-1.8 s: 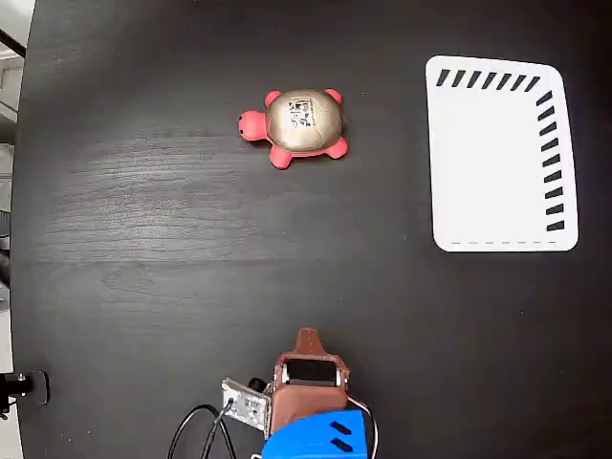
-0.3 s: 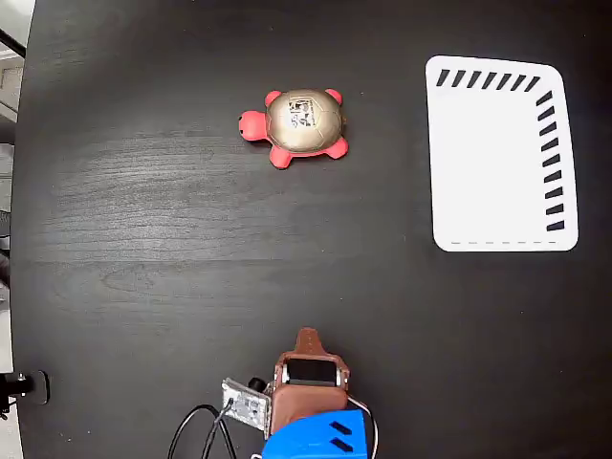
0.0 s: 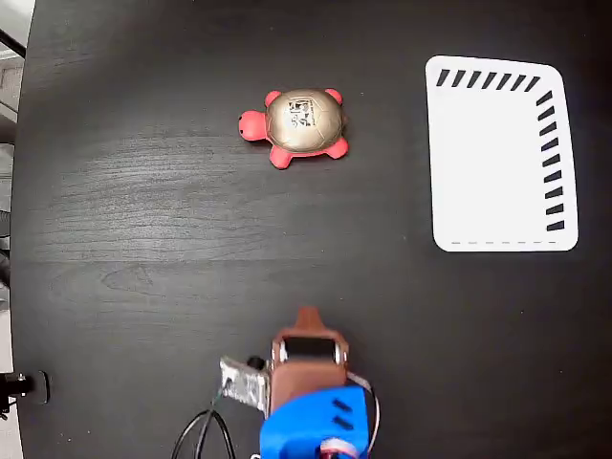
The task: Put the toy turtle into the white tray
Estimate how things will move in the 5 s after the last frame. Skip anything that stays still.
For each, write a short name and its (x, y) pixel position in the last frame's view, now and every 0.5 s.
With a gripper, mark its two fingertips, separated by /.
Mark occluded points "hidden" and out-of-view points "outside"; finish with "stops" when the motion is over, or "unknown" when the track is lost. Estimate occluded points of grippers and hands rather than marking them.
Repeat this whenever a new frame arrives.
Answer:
brown gripper on blue arm: (308, 308)/(308, 315) (311, 224)/(311, 234) (315, 136)/(314, 164) (302, 67)/(303, 150) (303, 62)/(303, 155) (302, 66)/(302, 157) (300, 71)/(300, 159) (301, 77)/(302, 160) (303, 90)/(303, 158) (306, 93)/(305, 156) (344, 96)/(338, 160)

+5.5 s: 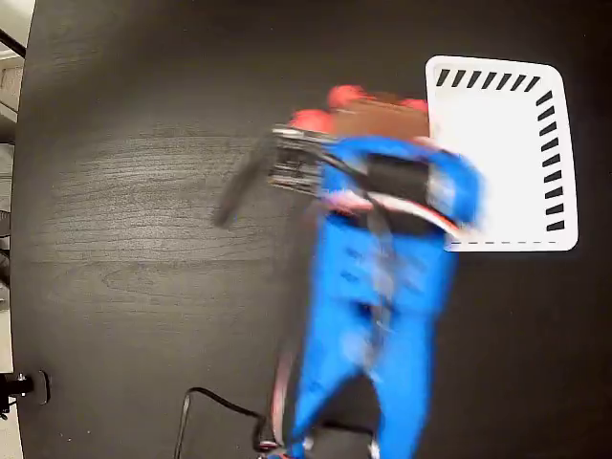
red toy turtle with gold shell: (364, 131) (496, 147) (526, 143) (511, 140) (502, 136) (496, 129) stops
brown gripper on blue arm: (381, 99)/(368, 164) (522, 125)/(489, 181) (553, 125)/(516, 176) (536, 122)/(502, 171) (536, 115)/(497, 170) (544, 103)/(497, 170) (531, 107)/(493, 166) (440, 127)/(423, 162) (331, 191)/(329, 205) (304, 260)/(304, 268) (299, 312)/(300, 319)

